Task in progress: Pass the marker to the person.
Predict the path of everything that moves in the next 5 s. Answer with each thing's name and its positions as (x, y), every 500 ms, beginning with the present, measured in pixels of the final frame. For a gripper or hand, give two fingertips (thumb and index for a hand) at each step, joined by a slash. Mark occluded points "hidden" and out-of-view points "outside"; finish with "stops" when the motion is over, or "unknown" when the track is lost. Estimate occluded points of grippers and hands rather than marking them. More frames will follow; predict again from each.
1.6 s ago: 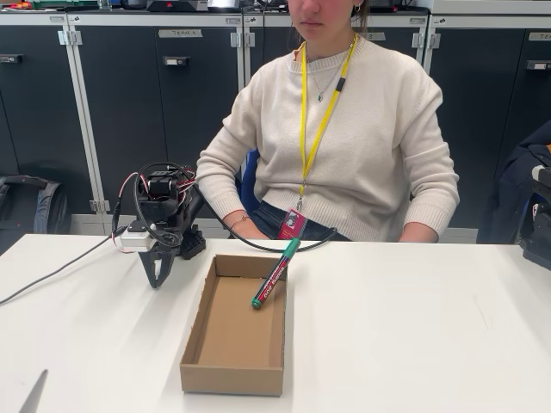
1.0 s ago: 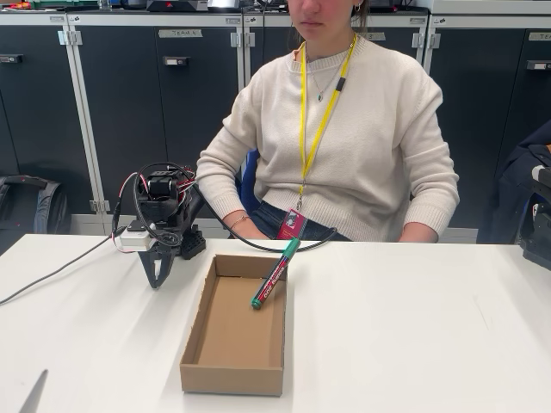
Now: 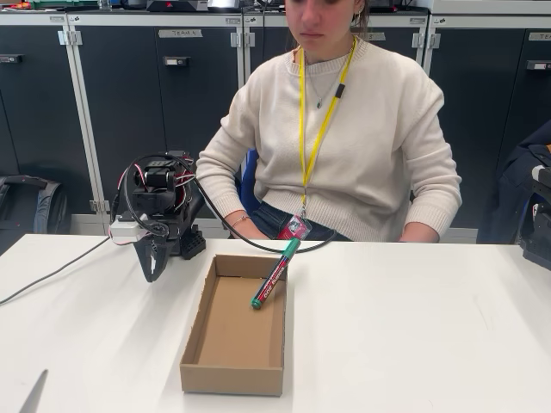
hand on the right: (396, 256)/(401, 271) (416, 229)/(387, 265) (436, 203)/(372, 258) (466, 204)/(357, 295) (478, 200)/(371, 290) (435, 189)/(356, 234) (445, 203)/(373, 234) (429, 204)/(364, 225) (422, 206)/(365, 219) stops
gripper: (150, 283)/(150, 283) (167, 270)/(167, 270) (197, 280)/(197, 280) (237, 268)/(237, 268) (230, 268)/(231, 268) (226, 275)/(227, 276) (261, 276)/(263, 276) (247, 292)/(249, 293) (246, 298)/(253, 300) (255, 298)/(264, 300) (279, 284)/(289, 285)

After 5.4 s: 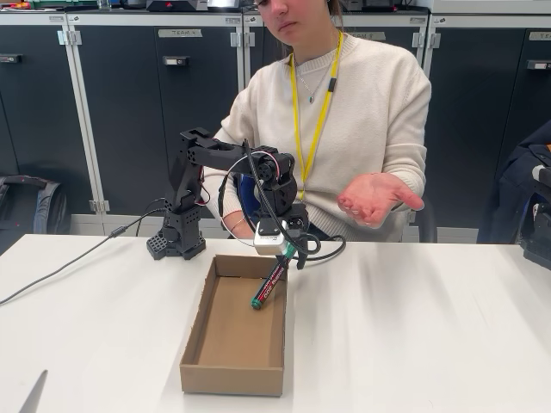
green-capped marker: (275, 274) (275, 274) (275, 274) (275, 274) (275, 274) (277, 275) (277, 276) (276, 276) (276, 269) (277, 236) (284, 227)
hand on the right: (422, 206)/(368, 221) (424, 208)/(371, 224) (422, 207)/(371, 223) (422, 201)/(376, 211) (415, 204)/(372, 215) (418, 204)/(373, 212) (420, 204)/(374, 214) stops
gripper: (286, 271)/(296, 272) (278, 272)/(288, 273) (277, 270)/(286, 272) (269, 271)/(279, 275) (269, 272)/(277, 276) (272, 275)/(281, 278) (273, 277)/(282, 280) (272, 279)/(281, 282) (273, 279)/(279, 281) (274, 242)/(280, 242) (282, 232)/(289, 228)

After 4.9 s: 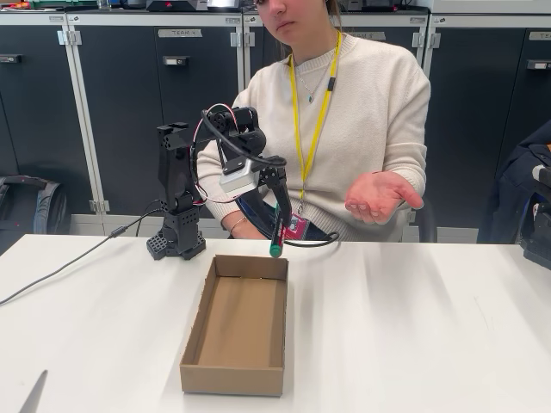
green-capped marker: (279, 228) (314, 217) (343, 213) (363, 216) (369, 219) (372, 224) (370, 223) (368, 223) stops
hand on the right: (421, 206)/(375, 215) (420, 213)/(376, 225) (419, 219)/(376, 233) (415, 223)/(376, 240) (413, 222)/(375, 241) (412, 220)/(375, 241) (410, 220)/(375, 241) (410, 219)/(375, 240) stops
gripper: (277, 233)/(284, 230) (304, 227)/(311, 222) (354, 206)/(359, 200) (368, 220)/(373, 215) (369, 225)/(375, 219) (369, 229)/(381, 217) (367, 217)/(379, 203) (332, 230)/(348, 219) (328, 231)/(344, 219) stops

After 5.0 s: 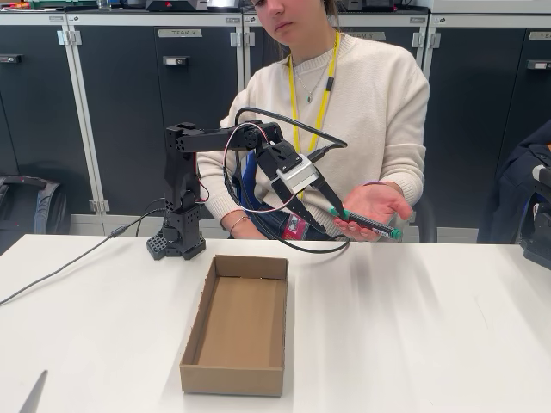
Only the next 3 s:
green-capped marker: (365, 223) (362, 222) (365, 221) (363, 222) (364, 219) (365, 215) (367, 212)
hand on the right: (407, 217)/(371, 239) (404, 216)/(368, 238) (406, 215)/(371, 237) (405, 216)/(369, 239) (400, 218)/(369, 230) (395, 220)/(370, 218) (390, 221)/(371, 209)

